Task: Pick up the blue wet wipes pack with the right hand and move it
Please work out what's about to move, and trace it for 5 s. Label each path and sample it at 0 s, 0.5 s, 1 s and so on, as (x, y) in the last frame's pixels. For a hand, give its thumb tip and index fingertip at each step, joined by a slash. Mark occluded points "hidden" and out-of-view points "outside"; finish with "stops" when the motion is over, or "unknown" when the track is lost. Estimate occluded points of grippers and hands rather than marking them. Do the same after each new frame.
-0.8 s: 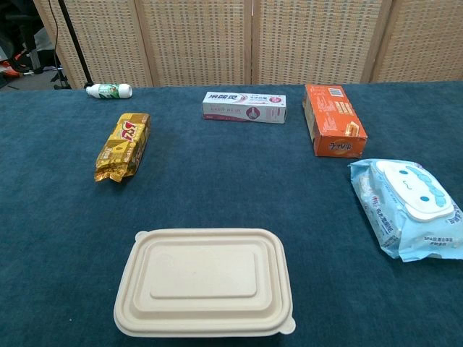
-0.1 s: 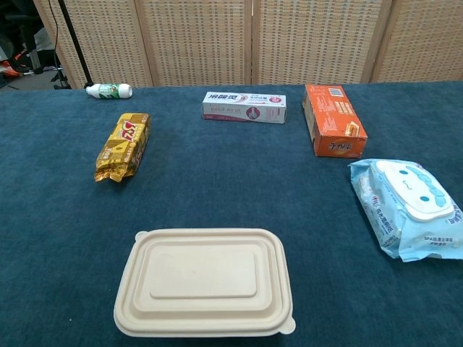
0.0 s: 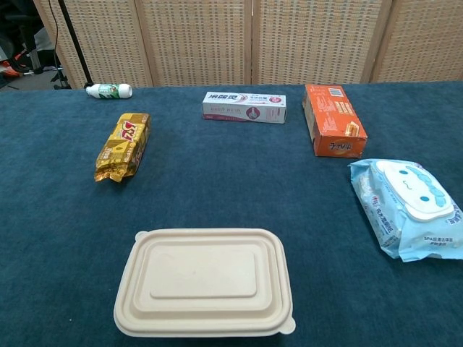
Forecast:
blue wet wipes pack: (407, 209) (407, 209) (407, 209) (407, 209) (398, 209) (366, 205) (320, 196) (279, 184) (260, 176) stops
five-fingered robot hand: outside outside outside outside outside (436, 199)/(416, 232) (379, 187)/(361, 219) (327, 173)/(313, 206) (293, 151)/(284, 184) (289, 153)/(257, 138) (298, 175)/(235, 100)

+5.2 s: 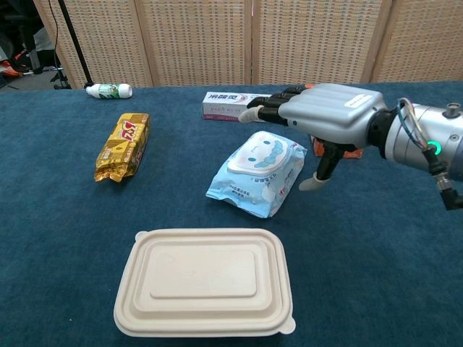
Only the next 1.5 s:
blue wet wipes pack: (257, 174) (255, 169) (245, 144) (241, 140)
five-fingered robot hand: (301, 187)/(241, 119) (276, 193)/(225, 131) (272, 155)/(234, 95) (271, 140)/(235, 79)

